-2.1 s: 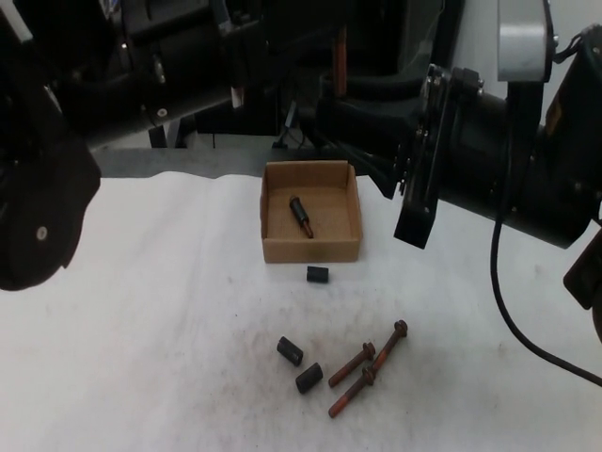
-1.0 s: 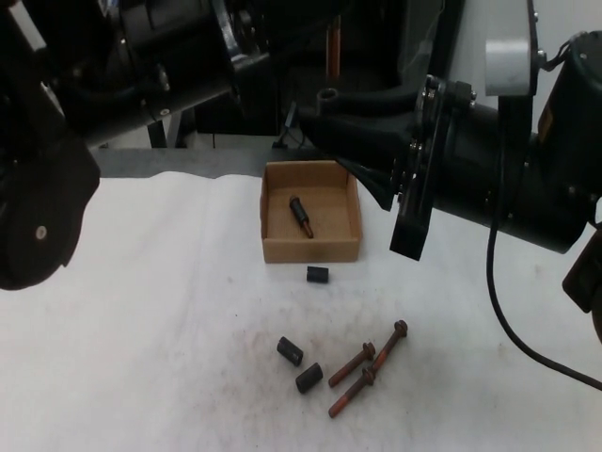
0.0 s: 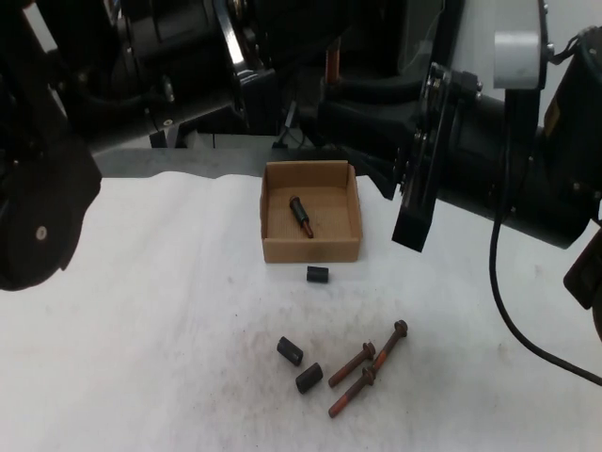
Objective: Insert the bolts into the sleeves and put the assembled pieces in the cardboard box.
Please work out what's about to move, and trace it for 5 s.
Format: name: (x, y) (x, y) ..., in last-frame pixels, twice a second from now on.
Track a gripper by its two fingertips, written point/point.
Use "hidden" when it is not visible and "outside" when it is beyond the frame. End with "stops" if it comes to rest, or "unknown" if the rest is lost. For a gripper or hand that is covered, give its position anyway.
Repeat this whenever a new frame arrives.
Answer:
rusty bolt: (334, 50) (333, 89) (332, 126) (369, 147) (329, 139) (316, 187) (322, 216) (318, 217) hidden hidden (318, 217)
black sleeve: (332, 97) (332, 99) (330, 105) (368, 129) (326, 127) (313, 179) (319, 210) (316, 212) hidden hidden hidden
left gripper: (342, 25)/(339, 18) (345, 36)/(337, 17) (348, 43)/(335, 15) (235, 11)/(228, 3) (244, 158)/(237, 147) (243, 178)/(237, 167) (243, 178)/(237, 168) (277, 209)/(269, 197) (339, 276)/(325, 265) (401, 343)/(382, 333) (399, 350)/(384, 339)
right gripper: (321, 115)/(329, 91) (320, 116)/(329, 93) (318, 122)/(327, 99) (356, 137)/(364, 121) (318, 133)/(327, 122) (310, 183)/(320, 176) (303, 143)/(325, 136) (342, 183)/(352, 172) (453, 219)/(458, 188) (564, 255)/(564, 204) (585, 260)/(588, 206)

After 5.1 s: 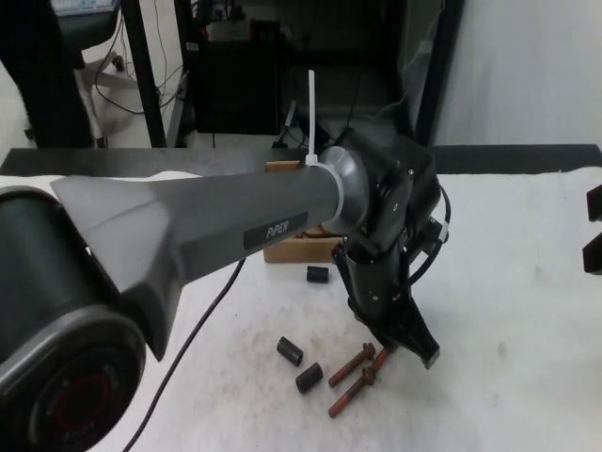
rusty bolt: (388, 347) (388, 347) (388, 347) (389, 346) (397, 321) (399, 215) (267, 125) (178, 155) (154, 204) (156, 213) (155, 217)
rusty bolt: (353, 364) (353, 364) (353, 364) (351, 363) (344, 355) stops
left gripper: (395, 348)/(382, 337) (401, 345)/(388, 334) (399, 363)/(384, 348) (400, 360)/(386, 345) (405, 328)/(396, 318) (408, 216)/(398, 207) (282, 113)/(274, 104) (187, 136)/(180, 125) (160, 184)/(153, 173) (164, 192)/(158, 182) (165, 196)/(159, 186)
right gripper: (585, 260)/(589, 205) (578, 257)/(588, 201) (578, 257)/(588, 200) (575, 256)/(588, 199) (575, 256)/(588, 199) (564, 252)/(576, 201) (511, 232)/(516, 210) (423, 233)/(426, 222) (358, 276)/(354, 261) (323, 336)/(307, 317) (302, 362)/(289, 336)

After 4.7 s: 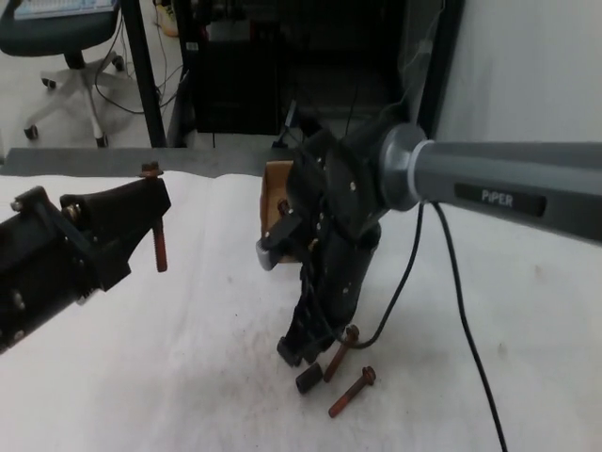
rusty bolt: (156, 217) (154, 217) (151, 215) (153, 236) (151, 236) (151, 236) (158, 108) (161, 40) hidden hidden (204, 2)
black sleeve: (290, 351) (290, 351) (290, 351) (290, 351) (290, 351) (292, 349) (254, 177) (235, 87) (237, 88) (254, 82) (272, 77)
left gripper: (166, 196)/(160, 186) (165, 196)/(159, 186) (162, 194)/(156, 185) (165, 218)/(159, 208) (163, 218)/(157, 208) (163, 218)/(157, 208) (163, 85)/(157, 76) (164, 13)/(157, 5) outside outside outside
right gripper: (309, 361)/(289, 339) (297, 363)/(289, 334) (297, 363)/(285, 331) (301, 371)/(286, 345) (298, 364)/(286, 345) (299, 360)/(289, 346) (254, 196)/(255, 180) (229, 113)/(236, 95) (228, 117)/(235, 96) (244, 111)/(252, 90) (263, 105)/(271, 82)

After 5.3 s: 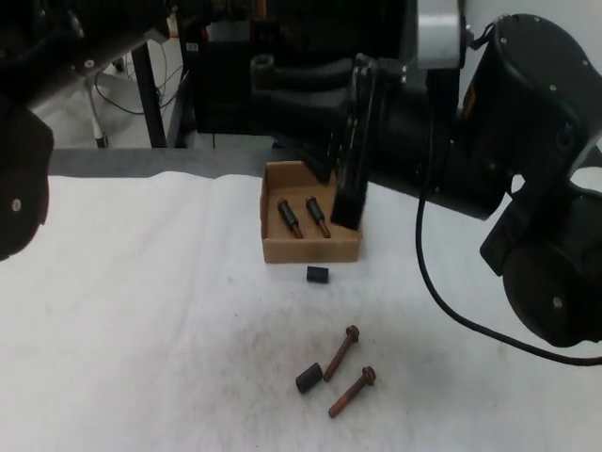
rusty bolt: (258, 2) (259, 2) (261, 2) (277, 4) (277, 5) (271, 5) (274, 6) (276, 11) (291, 54) (313, 121) (329, 126)
black sleeve: (263, 74) (277, 43) (274, 47) (274, 53) (274, 54) (274, 54) (274, 53) (277, 55) (291, 75) (311, 105) (325, 115)
left gripper: outside outside outside outside outside outside (278, 0)/(273, 0) (282, 0)/(276, 0) outside outside (237, 135)/(229, 122)
right gripper: (253, 104)/(262, 78) (267, 70)/(277, 47) (263, 73)/(274, 51) (263, 78)/(274, 56) (263, 79)/(274, 56) (263, 79)/(274, 56) (264, 78)/(274, 56) (267, 79)/(277, 58) (279, 94)/(290, 75) (298, 117)/(309, 101) (316, 122)/(325, 111)

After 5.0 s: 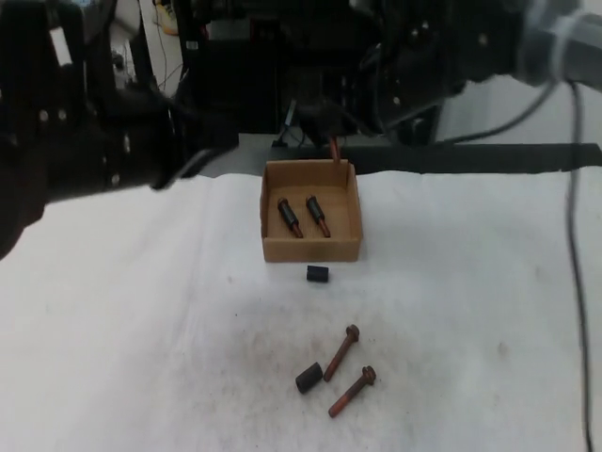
rusty bolt: (318, 217) (318, 217) (326, 217) (333, 217) (330, 217) (325, 217) hidden hidden hidden hidden hidden
black sleeve: (316, 212) (316, 212) (325, 212) (335, 213) (332, 211) (327, 211) hidden hidden hidden hidden hidden
bolt with black sleeve: (290, 218) (290, 218) (284, 220) (279, 223) (277, 223) hidden (277, 223) stops
rusty bolt: (329, 126) (311, 180) (299, 195) (287, 211) (284, 214) hidden hidden (284, 214) stops
black sleeve: (325, 115) (309, 173) (297, 189) (284, 204) (281, 207) hidden hidden hidden hidden hidden hidden
left gripper: (237, 135)/(229, 122) (239, 171)/(232, 160) (250, 186)/(244, 175) (262, 200)/(255, 190) (302, 314)/(286, 305) (334, 344)/(319, 333) (355, 346)/(338, 330) (357, 356)/(340, 335) (360, 350)/(342, 329) (356, 361)/(338, 341) (355, 364)/(338, 345)
right gripper: (316, 122)/(325, 111) (306, 180)/(317, 173) (328, 172)/(336, 163) (349, 164)/(355, 153) (411, 158)/(408, 144) (492, 226)/(480, 177) (548, 285)/(547, 246) (564, 276)/(575, 235) (567, 274)/(580, 233) stops

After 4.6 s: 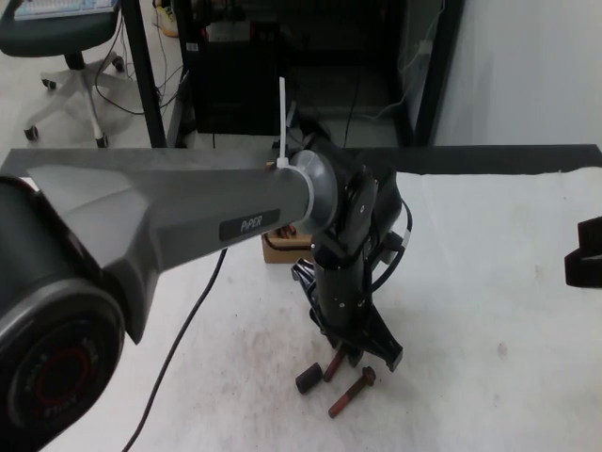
rusty bolt: (341, 353) (341, 353) (342, 295) (289, 195) (168, 137) (182, 215) (182, 226) (181, 232) stops
left gripper: (355, 364)/(337, 345) (356, 363)/(339, 346) (353, 302)/(341, 290) (299, 197)/(290, 187) (182, 129)/(176, 118) (198, 208)/(193, 196) (197, 220)/(192, 207) (197, 225)/(193, 213) stops
right gripper: (567, 274)/(580, 233) (567, 274)/(580, 234) (567, 275)/(580, 242) (517, 274)/(517, 258) (395, 277)/(390, 263) (318, 366)/(308, 357) (316, 386)/(301, 375) (316, 399)/(303, 387) (324, 392)/(312, 376) stops

